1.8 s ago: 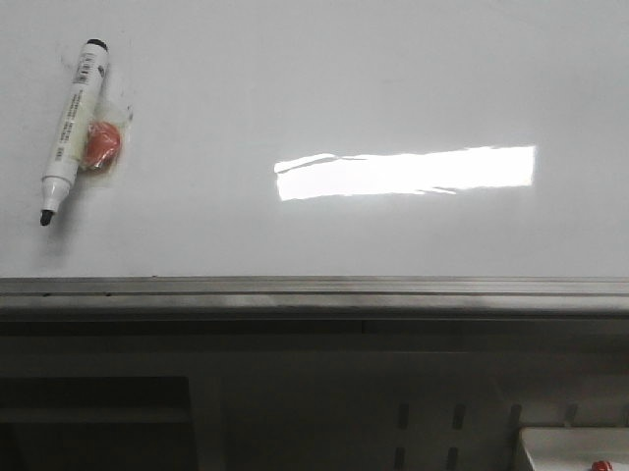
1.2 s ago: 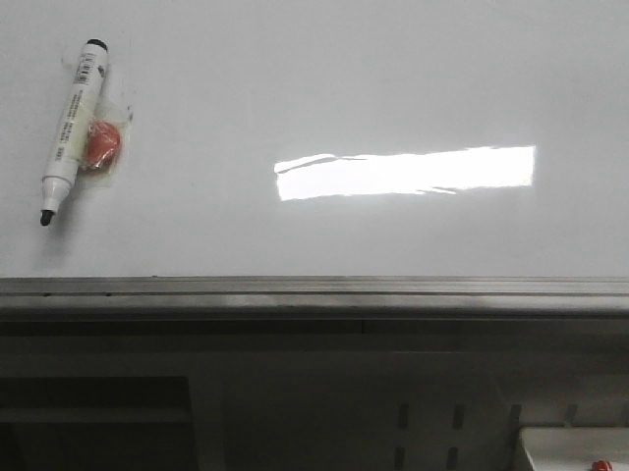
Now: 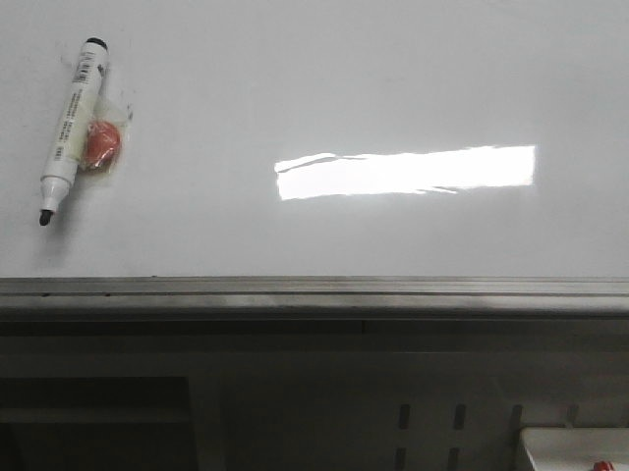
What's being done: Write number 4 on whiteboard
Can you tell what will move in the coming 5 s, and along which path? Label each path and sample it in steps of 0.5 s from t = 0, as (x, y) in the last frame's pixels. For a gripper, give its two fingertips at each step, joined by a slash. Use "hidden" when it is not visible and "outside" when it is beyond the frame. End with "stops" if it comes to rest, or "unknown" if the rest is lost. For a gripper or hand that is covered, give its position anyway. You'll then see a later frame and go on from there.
white marker with taped red magnet: (77, 131) (77, 131) (77, 131) (77, 131) (84, 126) (121, 101) (149, 78) (177, 56) (183, 51) (180, 54) (210, 13)
left gripper: outside outside outside outside (107, 174)/(73, 157) (121, 163)/(88, 143) (148, 150)/(112, 110) (175, 136)/(136, 77) (181, 133)/(141, 71) (179, 136)/(138, 74) outside
right gripper: outside outside outside outside outside outside outside (173, 0)/(280, 5) (184, 21)/(280, 26) (193, 24)/(260, 23) outside

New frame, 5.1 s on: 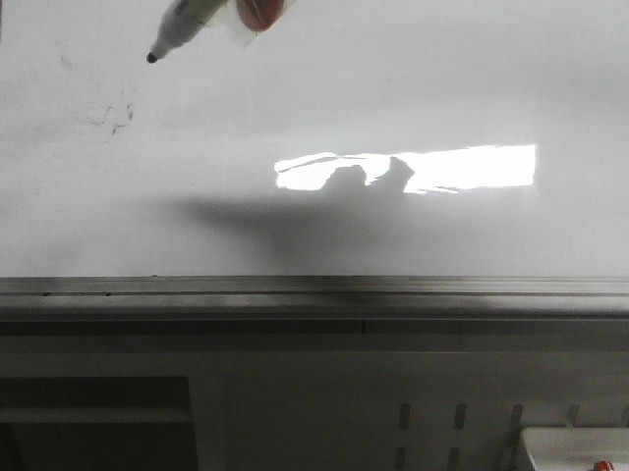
white marker with taped red magnet: (218, 2) (225, 15) (225, 71) (261, 77) (297, 57) (270, 30) (270, 141) (170, 114) (123, 103) (76, 91) (50, 90)
left gripper: outside outside outside outside outside outside outside (71, 108)/(34, 39) (70, 123)/(31, 73) (70, 138)/(27, 107) (73, 148)/(28, 120)
right gripper: outside outside (216, 54)/(246, 59) (257, 57)/(285, 64) (294, 39)/(320, 45) (268, 15)/(297, 21) (264, 124)/(295, 124) (155, 94)/(197, 92) outside outside outside

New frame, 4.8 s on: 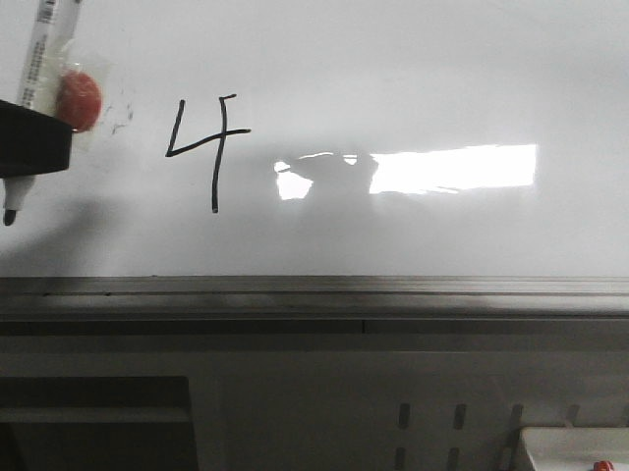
white marker with taped red magnet: (47, 84) (53, 99) (59, 113) (62, 122) (63, 127) stops
left gripper: (70, 147)/(25, 128) (78, 149)/(34, 109) (85, 151)/(43, 91) outside outside outside outside outside outside outside outside

